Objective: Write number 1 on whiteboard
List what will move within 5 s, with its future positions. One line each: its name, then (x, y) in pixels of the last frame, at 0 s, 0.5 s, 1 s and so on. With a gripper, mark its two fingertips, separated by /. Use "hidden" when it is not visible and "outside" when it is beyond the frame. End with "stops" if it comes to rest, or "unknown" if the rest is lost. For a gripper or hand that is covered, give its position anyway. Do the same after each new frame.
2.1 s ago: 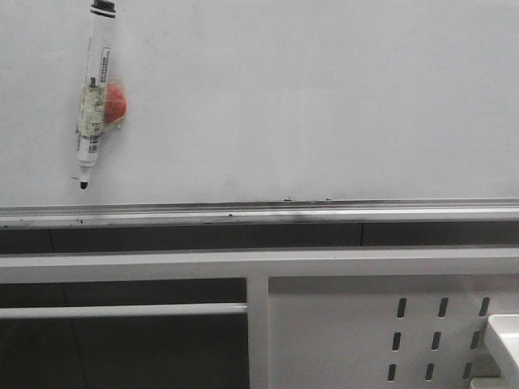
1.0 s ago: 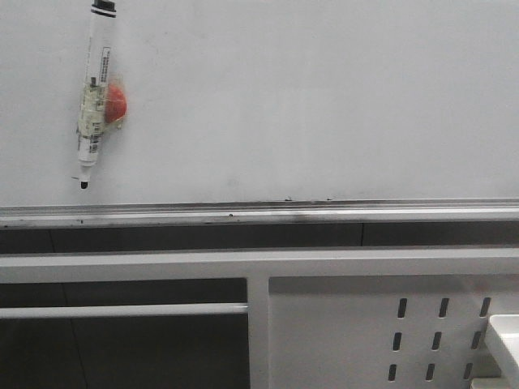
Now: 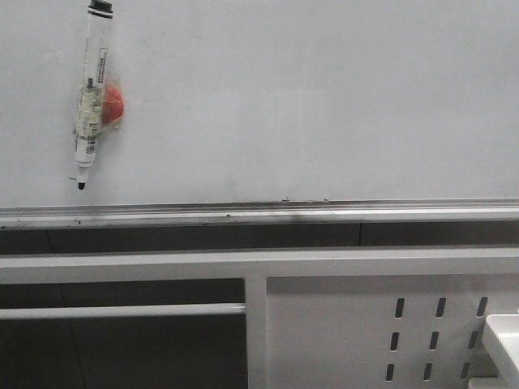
white marker with taped red magnet: (95, 96) (95, 96) (95, 96) (95, 96) (95, 96) (95, 96) (120, 105) (163, 134) (207, 180) (209, 170) (200, 148)
left gripper: outside outside outside outside (104, 192)/(45, 162) (123, 171)/(63, 145) (146, 165)/(99, 144) (166, 190)/(137, 167) (191, 232)/(170, 200) (191, 226)/(171, 188) (187, 207)/(165, 165)
right gripper: outside outside outside outside outside outside outside outside (470, 99)/(459, 69) (348, 139)/(353, 96) (195, 190)/(221, 130)

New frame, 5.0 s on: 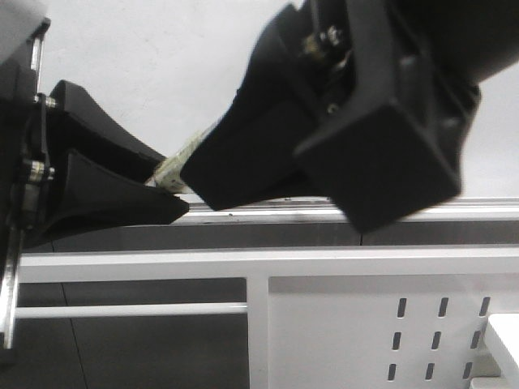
white marker with taped red magnet: (200, 148) (200, 149) (233, 98) (274, 34) (285, 7) (315, 5) (293, 114) (254, 134) (246, 124) (237, 117) (224, 111)
left gripper: (187, 207)/(165, 165) (187, 206)/(164, 162) outside outside outside outside outside (48, 218)/(46, 146) (168, 206)/(140, 139) (221, 182)/(191, 120) (220, 169)/(190, 116)
right gripper: (195, 190)/(221, 130) (210, 164)/(219, 120) (250, 106)/(253, 75) (297, 39)/(295, 21) (302, 13)/(302, 0) (331, 8)/(329, 0) (299, 120)/(305, 98) (264, 139)/(265, 114) (255, 128)/(255, 102) (246, 120)/(246, 94) (233, 118)/(233, 89)

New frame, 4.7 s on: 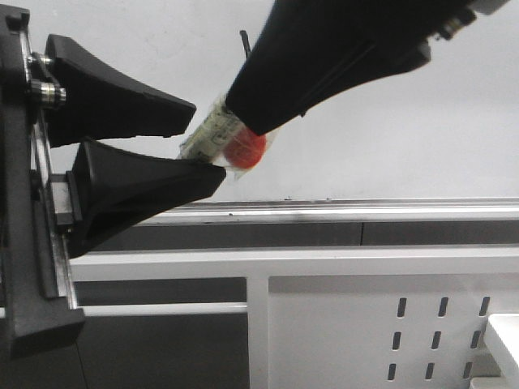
white marker with taped red magnet: (232, 116) (219, 108) (178, 95) (77, 108) (74, 139) (93, 100) (97, 99) (100, 103) stops
left gripper: (224, 177)/(194, 115) (217, 164)/(188, 117) (183, 150)/(153, 119) (92, 167)/(57, 150) (92, 185)/(59, 178) (115, 146)/(80, 142) (121, 145)/(85, 141) (123, 148)/(76, 138) (90, 142)/(55, 134) outside outside
right gripper: (241, 119)/(241, 92) (228, 117)/(228, 86) (217, 116)/(217, 81) outside outside outside outside outside outside outside outside

